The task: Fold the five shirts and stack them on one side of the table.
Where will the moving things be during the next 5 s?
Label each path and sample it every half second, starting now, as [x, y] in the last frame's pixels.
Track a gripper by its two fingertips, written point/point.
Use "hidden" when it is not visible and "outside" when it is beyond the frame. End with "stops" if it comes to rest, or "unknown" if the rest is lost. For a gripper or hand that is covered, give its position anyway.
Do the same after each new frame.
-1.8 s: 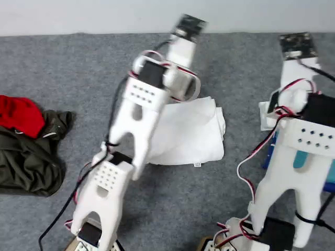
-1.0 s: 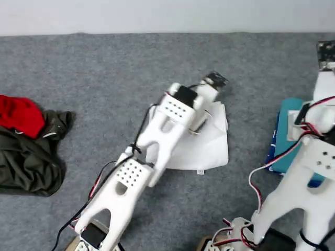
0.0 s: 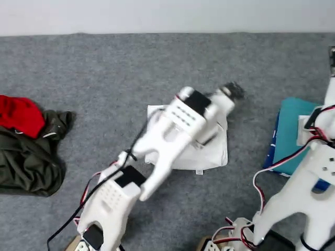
left gripper: [195, 144]/[191, 141] [205, 165]/[202, 162] [184, 163]/[180, 160] [162, 161]/[159, 158] [152, 156]/[148, 153] [157, 129]/[152, 126] [159, 119]/[154, 117] [128, 118]/[124, 117] [78, 115]/[73, 115] [61, 116]/[56, 117] [54, 117]/[49, 118]
right gripper: [309, 139]/[316, 141] [309, 139]/[316, 141] [309, 139]/[316, 141] [309, 139]/[316, 141] [309, 139]/[316, 141] [309, 140]/[315, 141] [307, 141]/[313, 143] [276, 137]/[282, 137] [228, 127]/[233, 126] [218, 121]/[223, 119] [218, 115]/[223, 113]

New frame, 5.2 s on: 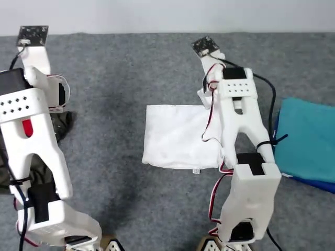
white folded shirt: [185, 136] [185, 136] [186, 136] [192, 129] [200, 120] [199, 120] [198, 120] [198, 120] [200, 119] [203, 116] [244, 109]
right gripper: [216, 112]/[222, 109] [209, 124]/[228, 123] [207, 132]/[229, 131] [214, 121]/[226, 115] [214, 107]/[223, 102] [209, 108]/[224, 107] [198, 113]/[224, 115] [195, 121]/[223, 129] [199, 123]/[220, 131] [208, 122]/[218, 124] [249, 110]/[256, 111]

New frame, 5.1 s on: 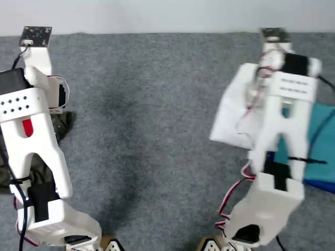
white folded shirt: [254, 107] [305, 124] [319, 133] [320, 137] [320, 139] stops
dark green printed shirt: [29, 157] [29, 157] [29, 157] [29, 157] [29, 157] [29, 157] [29, 157] [29, 157] [29, 157] [29, 157] [31, 149]
left gripper: [54, 117]/[49, 118] [54, 117]/[49, 118] [54, 117]/[49, 118] [54, 117]/[49, 118] [54, 117]/[49, 118] [54, 117]/[49, 118] [54, 117]/[48, 118] [53, 123]/[45, 124] [48, 144]/[32, 148] [40, 161]/[24, 165] [43, 144]/[38, 145]
right gripper: [259, 107]/[266, 108] [310, 123]/[317, 125] [327, 133]/[332, 135] [330, 134]/[334, 139] [321, 127]/[330, 137] [306, 122]/[321, 131] outside outside [325, 137]/[331, 142] [310, 153]/[319, 155] [307, 160]/[315, 162]

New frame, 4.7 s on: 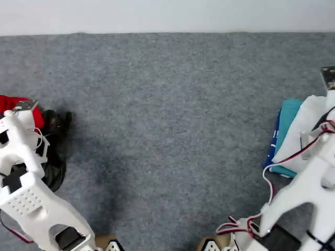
dark green printed shirt: [29, 156] [32, 144] [66, 136] [117, 140] [127, 143] stops
left gripper: [38, 162]/[31, 164] [47, 131]/[42, 133] [80, 100]/[74, 100] [144, 121]/[140, 119] [149, 140]/[133, 129] [147, 151]/[137, 144] [66, 155]/[58, 157] outside outside outside outside
right gripper: [311, 153]/[319, 155] [304, 165]/[311, 166] [293, 176]/[300, 177] [287, 181]/[295, 181] [287, 181]/[295, 181] [285, 181]/[292, 181] [238, 175]/[248, 171] [176, 180]/[187, 170] [112, 187]/[124, 173] [105, 201]/[117, 186] [107, 199]/[113, 191]

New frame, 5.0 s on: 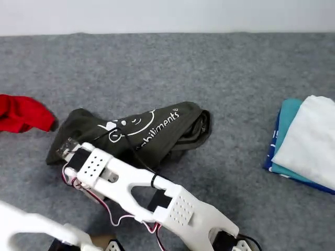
dark green printed shirt: [127, 144] [127, 143] [129, 139] [136, 141] [144, 143] [152, 144] [158, 144] [165, 144] [163, 141] [164, 142] [165, 143]
left gripper: outside outside outside outside outside [105, 166]/[98, 164] [102, 157]/[96, 154] [99, 147]/[94, 145] [94, 135]/[87, 132] [104, 148]/[91, 141] [120, 184]/[107, 174]
right gripper: [107, 199]/[113, 191] [108, 190]/[111, 186] [114, 169]/[117, 165] [149, 163]/[152, 159] [184, 158]/[187, 154] [215, 152]/[218, 148] [230, 143]/[234, 140] [245, 135]/[250, 132] [245, 126]/[249, 123] stops

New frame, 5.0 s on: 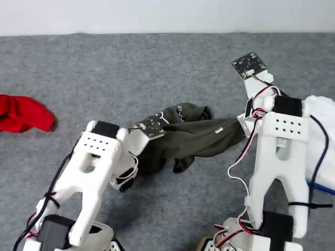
dark green printed shirt: [165, 143] [165, 144] [165, 143] [165, 122] [160, 88] [149, 83] [149, 105] [149, 123] [150, 124] [151, 124] [151, 107]
left gripper: [120, 184]/[107, 174] [115, 177]/[106, 170] [110, 169]/[106, 166] [85, 112]/[80, 109] [39, 54]/[34, 52] [6, 38]/[1, 39] [6, 59]/[1, 59] [14, 74]/[8, 74] [52, 64]/[47, 63] [90, 55]/[85, 52] [88, 38]/[84, 36]
right gripper: [244, 126]/[248, 123] [244, 126]/[248, 123] [244, 127]/[248, 124] [256, 94]/[260, 92] [276, 53]/[282, 51] [290, 35]/[297, 33] [294, 49]/[301, 47] [290, 60]/[297, 57] [256, 56]/[261, 54] [222, 53]/[226, 50] [220, 43]/[224, 40]

